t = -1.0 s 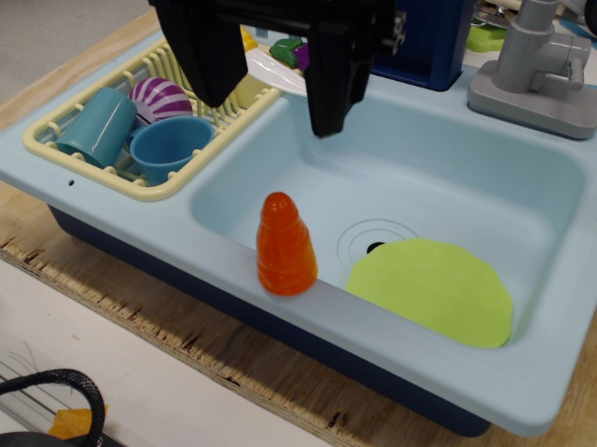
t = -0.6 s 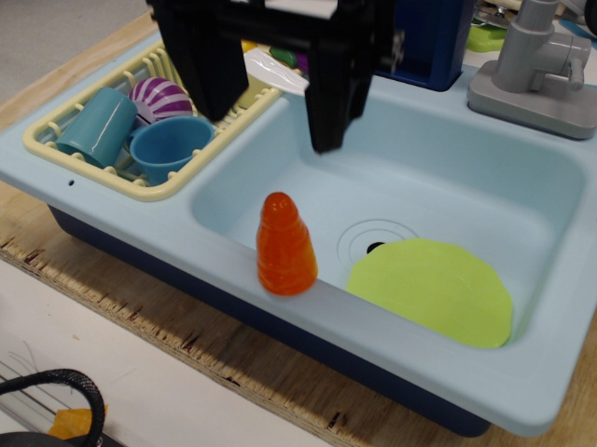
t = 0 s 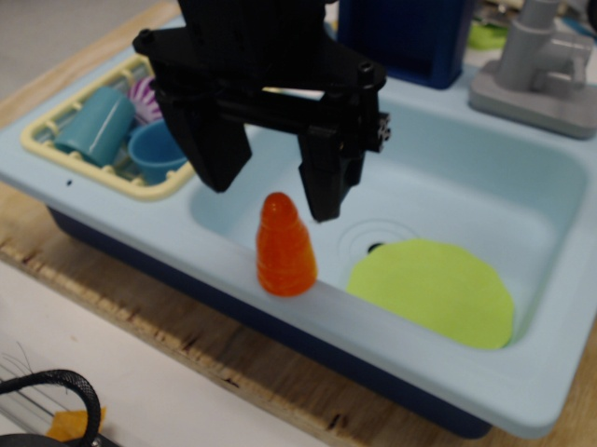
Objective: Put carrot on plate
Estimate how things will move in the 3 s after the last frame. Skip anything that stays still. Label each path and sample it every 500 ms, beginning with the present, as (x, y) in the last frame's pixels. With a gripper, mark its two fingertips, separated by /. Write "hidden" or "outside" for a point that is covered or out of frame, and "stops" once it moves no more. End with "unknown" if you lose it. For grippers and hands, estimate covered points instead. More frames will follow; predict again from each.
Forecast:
orange toy carrot: (285, 248) (285, 248) (285, 248) (285, 248) (277, 258) (324, 197) (396, 213)
black robot gripper: (219, 191)/(325, 220) (216, 201)/(313, 227) (214, 227)/(309, 250) (231, 254)/(307, 276) (236, 274)/(292, 290) (286, 209)/(339, 224) (356, 226)/(408, 242)

